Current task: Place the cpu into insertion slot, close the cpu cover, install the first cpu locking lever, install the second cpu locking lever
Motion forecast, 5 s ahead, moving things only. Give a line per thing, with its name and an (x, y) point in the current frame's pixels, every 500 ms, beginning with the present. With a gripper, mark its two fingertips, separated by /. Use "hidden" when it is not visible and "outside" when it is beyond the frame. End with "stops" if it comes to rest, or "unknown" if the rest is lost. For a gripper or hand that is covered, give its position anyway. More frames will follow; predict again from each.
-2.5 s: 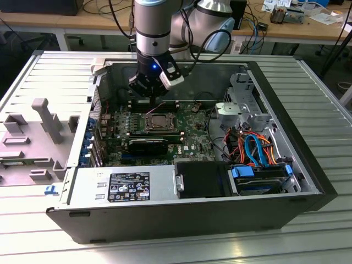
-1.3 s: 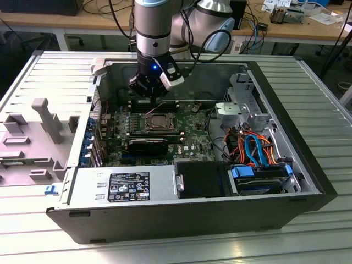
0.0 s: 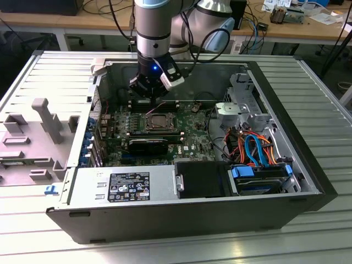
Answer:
gripper: (153, 106)/(153, 106) (153, 106)/(153, 106) (154, 107)/(153, 107) (155, 108)/(155, 108) (157, 109)/(157, 109) (158, 109)/(158, 109) (159, 110)/(159, 110) (161, 111)/(161, 111) (162, 111)/(162, 111) stops

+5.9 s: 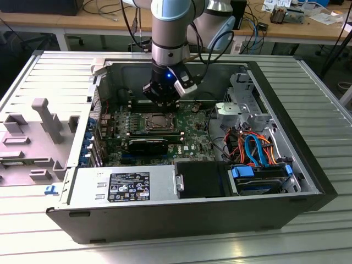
gripper: (164, 112)/(164, 112) (164, 110)/(164, 110) (164, 114)/(164, 114) (165, 118)/(164, 118) (165, 120)/(165, 120) (165, 120)/(165, 120) (165, 117)/(165, 117) stops

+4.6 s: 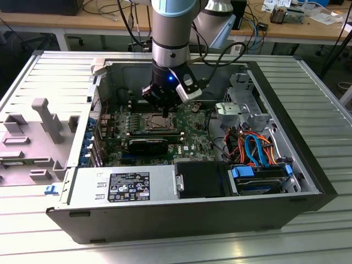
gripper: (165, 116)/(165, 116) (166, 116)/(165, 116) (166, 118)/(165, 118) (167, 121)/(166, 121) (170, 123)/(170, 123) (172, 125)/(171, 125) (172, 128)/(172, 128) (172, 130)/(172, 130) (169, 130)/(169, 130) (166, 131)/(165, 131) (163, 132)/(162, 132)

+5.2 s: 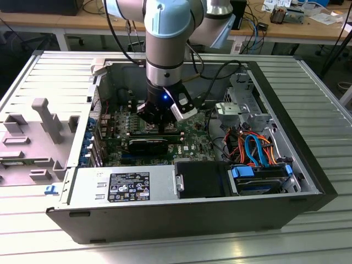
gripper: (162, 132)/(161, 132) (161, 132)/(160, 132) (158, 133)/(157, 133) (154, 132)/(154, 132) (154, 130)/(153, 130) (153, 129)/(153, 129) (154, 125)/(153, 125) (157, 122)/(156, 122) (165, 121)/(165, 121) (170, 123)/(170, 123) (171, 126)/(171, 126)

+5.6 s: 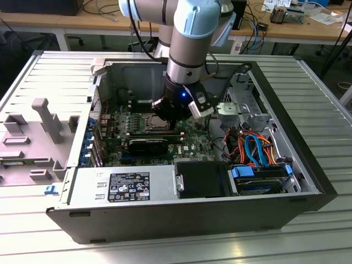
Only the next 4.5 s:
gripper: (172, 128)/(171, 128) (162, 132)/(162, 132) (153, 133)/(153, 133) (150, 133)/(149, 133) (147, 133)/(147, 133) (145, 133)/(145, 133) (145, 133)/(145, 133) (145, 132)/(144, 132) (145, 131)/(144, 131) (144, 130)/(144, 130)

